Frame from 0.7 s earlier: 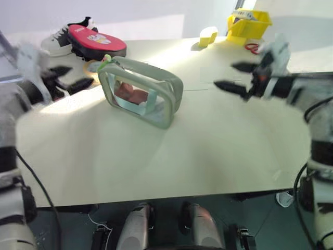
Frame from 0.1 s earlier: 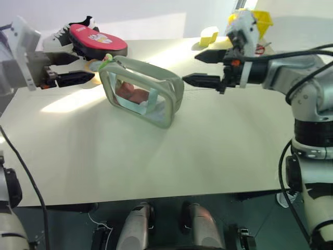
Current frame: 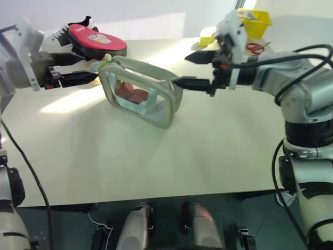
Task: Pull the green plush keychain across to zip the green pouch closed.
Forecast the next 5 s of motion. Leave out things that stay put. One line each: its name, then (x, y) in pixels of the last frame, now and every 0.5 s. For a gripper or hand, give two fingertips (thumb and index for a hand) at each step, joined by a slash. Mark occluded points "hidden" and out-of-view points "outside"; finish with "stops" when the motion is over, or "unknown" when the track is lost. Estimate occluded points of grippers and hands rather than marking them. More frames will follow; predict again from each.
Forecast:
green zippered pouch: (142, 92) (151, 92) (161, 93) (162, 94) (162, 95) (161, 104) (159, 106) stops
green plush keychain: (106, 62) (114, 68) (122, 75) (122, 76) (122, 76) (117, 90) (115, 93) (114, 92) (114, 90) (121, 85) (145, 86)
left gripper: (99, 75)/(85, 58) (109, 84)/(97, 65) (119, 93)/(108, 71) (116, 93)/(103, 71) (113, 93)/(99, 72) (106, 93)/(91, 77) (116, 99)/(101, 85) (121, 100)/(108, 86) (116, 92)/(105, 80) (121, 95)/(119, 92) (143, 99)/(137, 87)
right gripper: (171, 81)/(184, 58) (181, 86)/(188, 72) (190, 90)/(192, 85) (164, 88)/(166, 68) (153, 85)/(154, 77) (150, 98)/(152, 92) (148, 101)/(150, 94) stops
human hand: outside outside (300, 82)/(302, 91) (321, 90)/(324, 96) (306, 84)/(308, 91) (299, 84)/(302, 90) (309, 87)/(311, 94) (310, 88)/(313, 95) (299, 85)/(302, 91) (307, 88)/(310, 94) (314, 91)/(317, 97)

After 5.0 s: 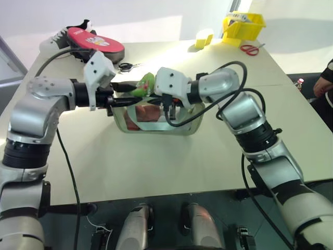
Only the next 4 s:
green plush keychain: (145, 86) (145, 84) (145, 83) (144, 82) (145, 82) (162, 66) (208, 74) (221, 95) (207, 107)
left gripper: (143, 99)/(137, 87) (131, 102)/(128, 95) (122, 105)/(121, 102) (122, 107)/(120, 104) (123, 108)/(122, 106) (123, 108)/(122, 105) (125, 110)/(124, 107) (126, 110)/(122, 105) (125, 110)/(118, 97)
right gripper: (147, 102)/(149, 96) (147, 101)/(149, 95) (151, 100)/(154, 90) (161, 95)/(167, 72) (142, 76)/(152, 64) (163, 60)/(166, 56) (208, 75)/(209, 72) (221, 97)/(228, 90) (225, 102)/(242, 90)
human hand: (314, 91)/(317, 97) (308, 90)/(312, 96) (306, 89)/(309, 96) (314, 91)/(317, 98) (307, 86)/(310, 92) (309, 88)/(312, 94) (313, 87)/(316, 94) (303, 83)/(307, 89) (289, 74)/(294, 80)

